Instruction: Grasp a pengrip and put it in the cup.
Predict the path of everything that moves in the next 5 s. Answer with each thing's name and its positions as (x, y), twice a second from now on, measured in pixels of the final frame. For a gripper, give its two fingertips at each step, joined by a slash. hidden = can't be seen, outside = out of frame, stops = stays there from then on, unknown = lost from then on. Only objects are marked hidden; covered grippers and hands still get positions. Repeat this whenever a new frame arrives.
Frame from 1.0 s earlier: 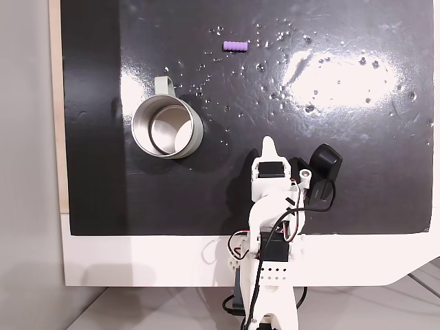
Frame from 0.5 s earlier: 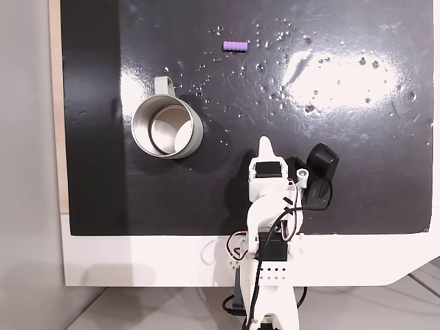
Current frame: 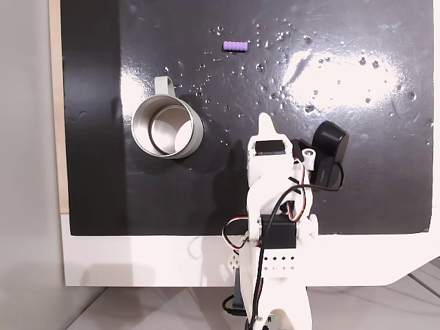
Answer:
gripper: (262, 125)/(263, 114) (248, 99)/(251, 68) (241, 86)/(249, 56) (238, 69)/(246, 40) (236, 57)/(242, 29) (235, 54)/(240, 29) (237, 55)/(240, 38) (237, 54)/(237, 53) (236, 45)/(236, 45) (215, 62)/(215, 62) (157, 110)/(157, 110)

